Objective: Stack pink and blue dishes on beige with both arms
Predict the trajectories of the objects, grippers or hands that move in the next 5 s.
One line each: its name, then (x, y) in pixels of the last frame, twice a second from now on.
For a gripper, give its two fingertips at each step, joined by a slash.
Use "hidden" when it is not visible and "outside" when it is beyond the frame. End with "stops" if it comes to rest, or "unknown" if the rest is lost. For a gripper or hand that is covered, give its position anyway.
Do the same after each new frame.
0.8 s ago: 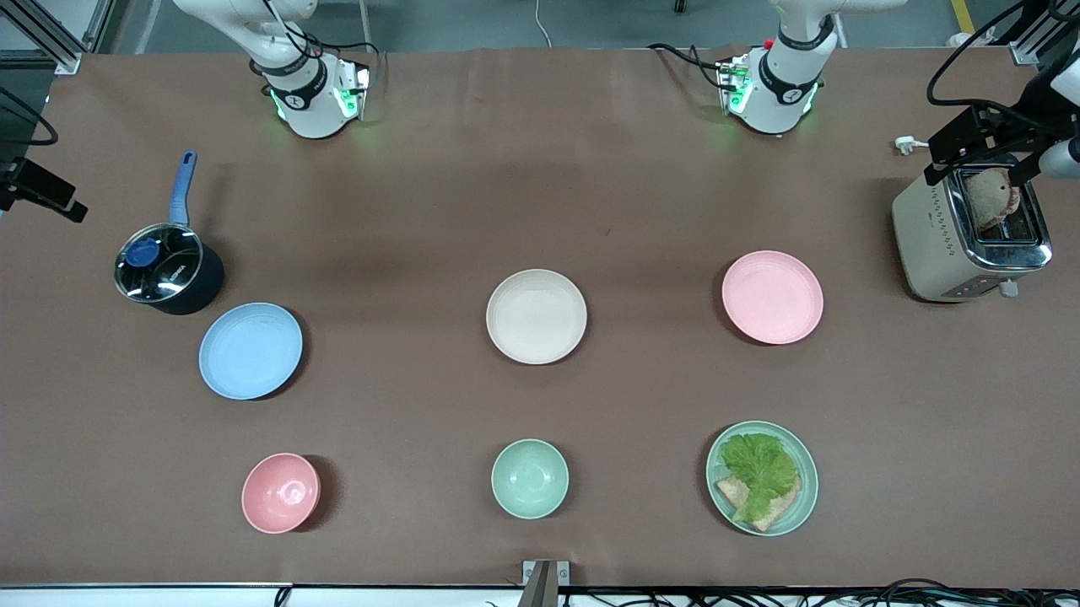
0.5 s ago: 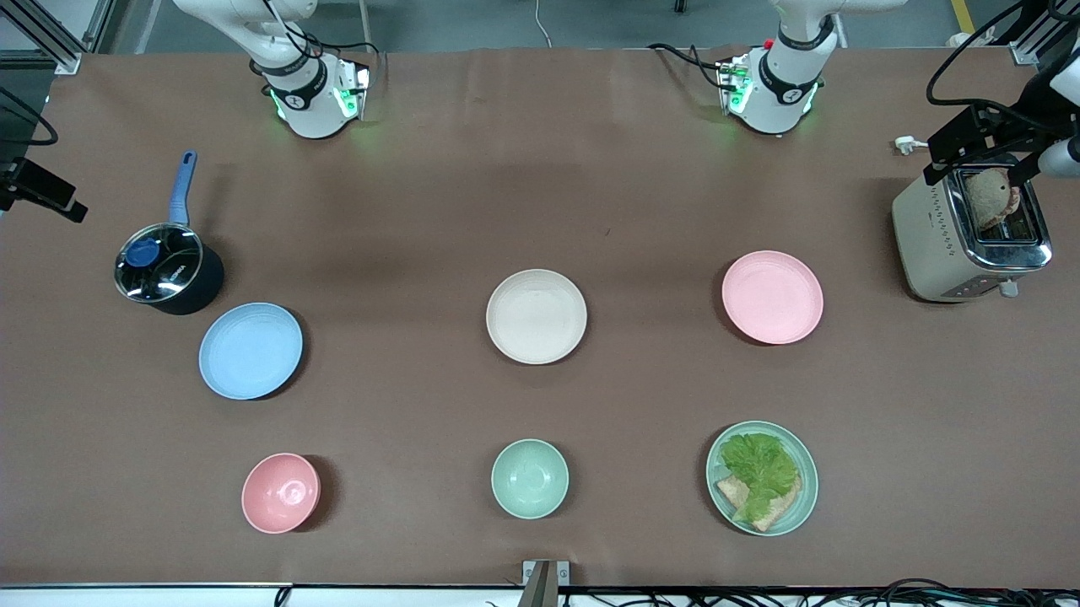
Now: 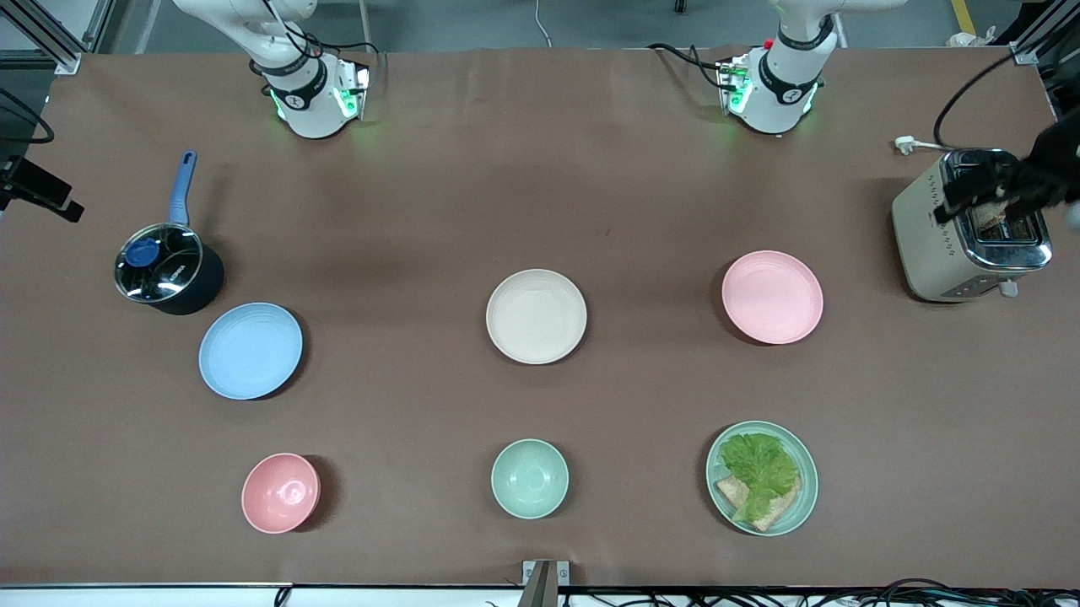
pink plate: (773, 297) (773, 297) (773, 297) (773, 297) (767, 297) (679, 288) (613, 290) (576, 301) (538, 312) stops
blue plate: (251, 351) (251, 351) (251, 351) (251, 351) (251, 351) (250, 350) (290, 332) (350, 307) (410, 282) (486, 275) (544, 283)
robot's left gripper: (939, 217)/(1005, 215) (856, 298)/(906, 296) (814, 310)/(853, 316) (806, 300)/(822, 304) (817, 304)/(820, 304) (734, 291)/(736, 292) (614, 288)/(616, 289) (588, 299)/(591, 300) (575, 304)/(594, 305) (644, 300)/(692, 303) (807, 271)/(872, 273)
robot's right gripper: (11, 205)/(79, 216) (26, 233)/(87, 243) (99, 315)/(140, 316) (174, 349)/(204, 347) (198, 349)/(214, 347) (210, 349)/(211, 349) (168, 337)/(169, 337) (224, 302)/(226, 302) (352, 271)/(354, 271) (434, 265)/(436, 266) (498, 272)/(500, 272)

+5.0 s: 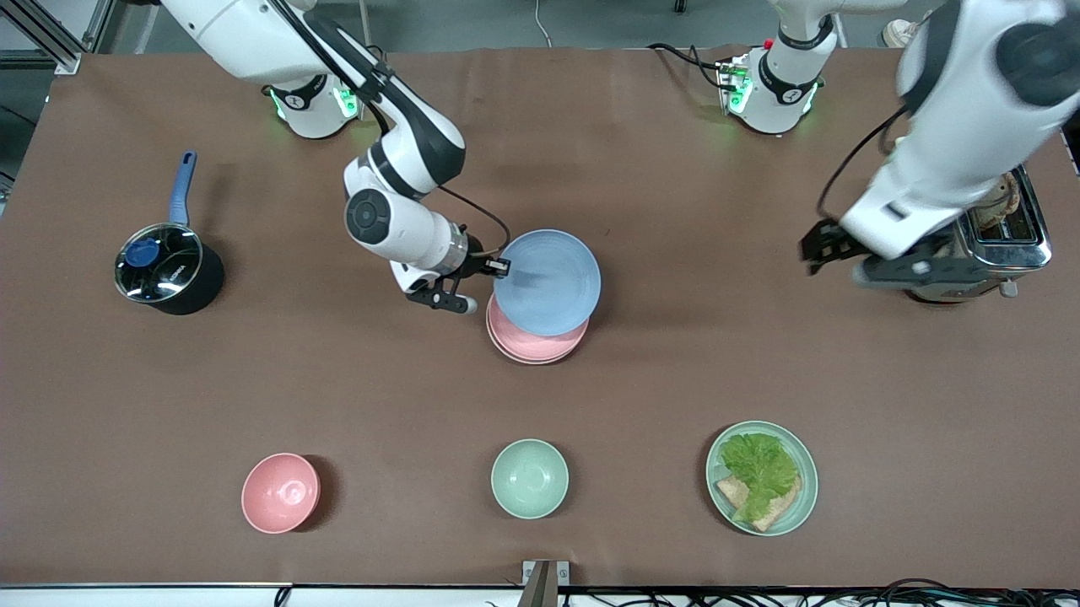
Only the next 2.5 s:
robot's left gripper: (815, 269)/(881, 270) (933, 211)/(1008, 213) (962, 188)/(1040, 189) stops
robot's right gripper: (500, 272)/(502, 272) (501, 274)/(506, 275) (479, 294)/(492, 298) (322, 285)/(374, 299) (71, 240)/(131, 264) outside/(57, 222)

